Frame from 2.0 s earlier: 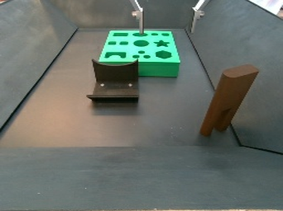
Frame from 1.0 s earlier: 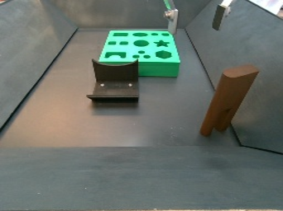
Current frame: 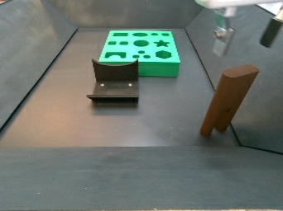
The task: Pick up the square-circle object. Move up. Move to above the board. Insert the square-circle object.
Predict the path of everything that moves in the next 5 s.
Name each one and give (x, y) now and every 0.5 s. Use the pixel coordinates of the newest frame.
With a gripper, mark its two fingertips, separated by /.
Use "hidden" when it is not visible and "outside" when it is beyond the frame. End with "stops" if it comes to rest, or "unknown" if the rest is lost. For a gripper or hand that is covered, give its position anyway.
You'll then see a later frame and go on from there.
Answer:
gripper: (221, 52)/(260, 45) (239, 68)/(277, 57) (237, 71)/(270, 58) (223, 76)/(258, 64) (219, 75)/(256, 64) (219, 78)/(256, 69) (214, 86)/(251, 78) (207, 95)/(244, 86) (207, 95)/(245, 86) (218, 93)/(235, 89) (218, 90)/(235, 86)

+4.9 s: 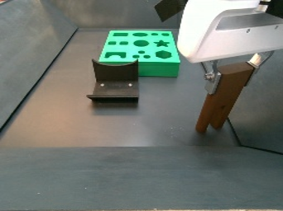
brown two-pronged square-circle peg: (224, 96) (225, 96) (228, 83) (235, 64) (242, 38) (245, 25) (232, 13) (207, 6) hidden hidden hidden
gripper: (218, 89)/(234, 85) (218, 88)/(235, 85) (222, 74)/(239, 71) (227, 56)/(246, 53) (236, 25)/(257, 23) outside outside outside outside outside outside

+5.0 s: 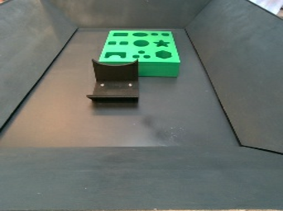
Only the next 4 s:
brown two-pronged square-circle peg: hidden hidden (160, 6) (161, 8) (162, 11) (163, 11) (164, 11) (163, 12) (163, 15)
gripper: outside outside outside outside outside outside outside outside (156, 5)/(167, 5)

